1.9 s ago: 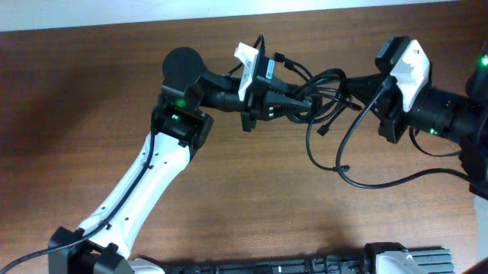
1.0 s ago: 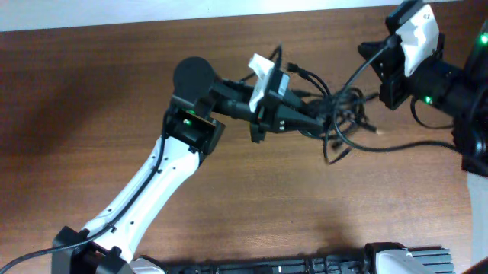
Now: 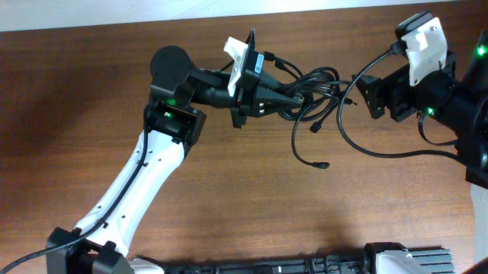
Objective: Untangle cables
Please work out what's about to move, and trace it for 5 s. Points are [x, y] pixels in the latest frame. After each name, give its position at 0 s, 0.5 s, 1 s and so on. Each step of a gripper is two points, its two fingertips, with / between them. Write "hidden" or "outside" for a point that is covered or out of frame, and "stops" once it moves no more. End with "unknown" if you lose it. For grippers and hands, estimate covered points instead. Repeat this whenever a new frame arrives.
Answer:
tangled black cables: [314, 97] [311, 88] [310, 79] [310, 84] [316, 92] [327, 104] [330, 113] [329, 115] [327, 114] [335, 129] [329, 124]
robot's left gripper: [300, 100]/[300, 101] [301, 87]/[301, 88] [300, 79]/[301, 80] [301, 86]/[301, 87] [307, 94]/[307, 95] [317, 113]/[317, 114] [321, 121]/[321, 122] [321, 126]/[321, 127] [316, 124]/[315, 126] [323, 143]/[322, 144] [314, 132]/[313, 133]
robot's right gripper: [354, 78]/[397, 51] [348, 82]/[389, 53] [348, 85]/[388, 57] [347, 82]/[390, 51] [345, 82]/[386, 50] [350, 79]/[395, 48] [343, 70]/[386, 32] [330, 71]/[364, 31] [325, 72]/[355, 27] [337, 34]/outside [388, 34]/[446, 17]

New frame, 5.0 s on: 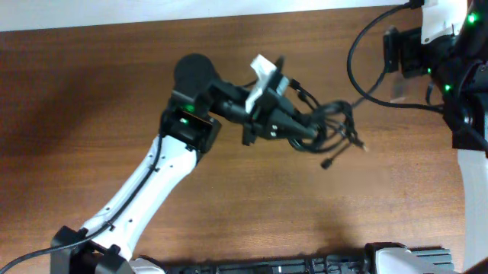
tangled black cables: [329, 124] [305, 105] [295, 99] [301, 106] [303, 101] [305, 95] [309, 102] [313, 109] [316, 107] [321, 107] [324, 107]
robot's left gripper: [314, 132]/[313, 133] [282, 84]/[282, 85] [279, 103]/[279, 104] [295, 113]/[295, 114] [298, 93]/[297, 94] [297, 97]/[297, 99] [301, 119]/[300, 120] [305, 123]/[305, 124] [307, 117]/[307, 118] [307, 114]/[307, 116] [318, 119]/[317, 122]
robot's right gripper: [388, 34]/[446, 17] [361, 101]/[400, 70] [337, 97]/[369, 58] [334, 91]/[369, 58] [333, 114]/[365, 85] [335, 115]/[365, 82] [329, 114]/[355, 73] [329, 118]/[350, 79] [333, 110]/[344, 90] stops

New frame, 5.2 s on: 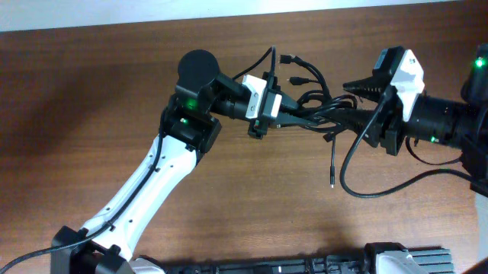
tangled black cables: [324, 107] [325, 107] [324, 109] [327, 112] [329, 114] [330, 116] [327, 115] [324, 114] [316, 102] [316, 110] [318, 120]
robot's left gripper: [319, 120]/[318, 123] [319, 121]/[319, 123] [320, 120]/[319, 122] [324, 108]/[322, 118] [305, 65]/[305, 116] [294, 75]/[293, 114] [295, 90]/[290, 120] [293, 101]/[292, 105] [289, 88]/[289, 88] [267, 76]/[287, 82] [257, 57]/[262, 93]
robot's right gripper: [332, 111]/[343, 88] [331, 106]/[339, 86] [331, 105]/[336, 92] [332, 98]/[333, 98] [339, 91]/[340, 91] [338, 91]/[338, 90] [331, 93]/[331, 93] stops

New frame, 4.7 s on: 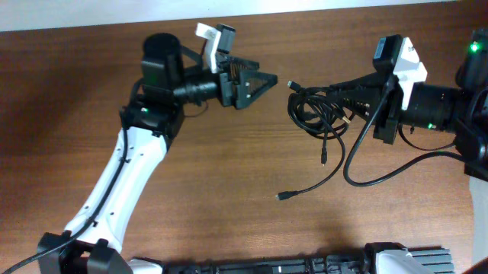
tangled black cables: [319, 118] [316, 121] [313, 125] stops
robot's left gripper: [258, 65]/[274, 79] [271, 67]/[268, 112] [286, 80]/[276, 127] [291, 110]/[291, 110] [292, 106]/[289, 120] [295, 99]/[286, 129] [287, 108]/[286, 113] [290, 102]/[285, 120] [292, 99]/[285, 125] stops
robot's right gripper: [330, 91]/[330, 90] [326, 97]/[326, 97] stops

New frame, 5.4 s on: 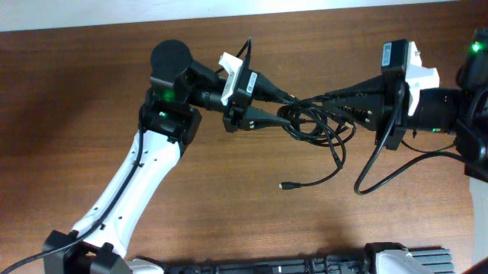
tangled black cables: [316, 126] [316, 122] [294, 94] [267, 96] [225, 127] [225, 127] [225, 127] [225, 127] [227, 124] [232, 117] [244, 81]
robot's left gripper: [295, 104]/[290, 121] [290, 108]/[290, 109] [263, 72]/[264, 73] [242, 75]/[244, 71] [240, 78]/[245, 73] [184, 89]/[211, 85] [192, 87]/[224, 96] [203, 96]/[228, 106] [211, 99]/[228, 106] [224, 92]/[224, 92] [213, 42]/[214, 43]
robot's right gripper: [325, 99]/[325, 98] [325, 99]/[325, 99] [326, 98]/[326, 98] [326, 99]/[326, 99] [325, 103]/[327, 95] [327, 129]/[347, 97] [319, 116]/[340, 94] [318, 116]/[340, 95] [318, 116]/[340, 95] [318, 118]/[340, 99] [329, 113]/[359, 84]

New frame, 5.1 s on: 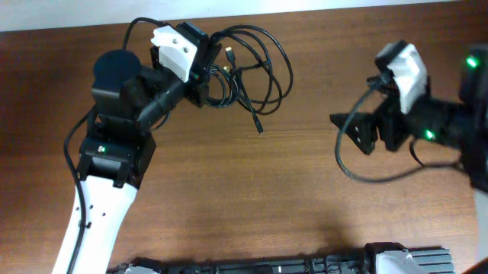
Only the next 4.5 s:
tangled black cables: [247, 74] [285, 84] [305, 85] [314, 89] [305, 98] [297, 107] [276, 86] [276, 73] [278, 59] [295, 53]
robot's left gripper: [217, 45]/[218, 45] [272, 57]/[272, 58] [294, 60]/[294, 60] [304, 64]/[305, 65] [320, 87]/[321, 88] [259, 80]/[260, 80] [241, 61]/[242, 61] [244, 49]/[245, 49] [234, 26]/[234, 26] [249, 17]/[250, 17]
robot's right gripper: [334, 116]/[367, 82] [343, 133]/[382, 94] [349, 120]/[392, 89] [346, 121]/[388, 91] [410, 94]/[470, 99] [404, 103]/[464, 103] [349, 143]/[386, 113] [327, 147]/[352, 112] [317, 132]/[329, 110] [313, 82]/[322, 81]

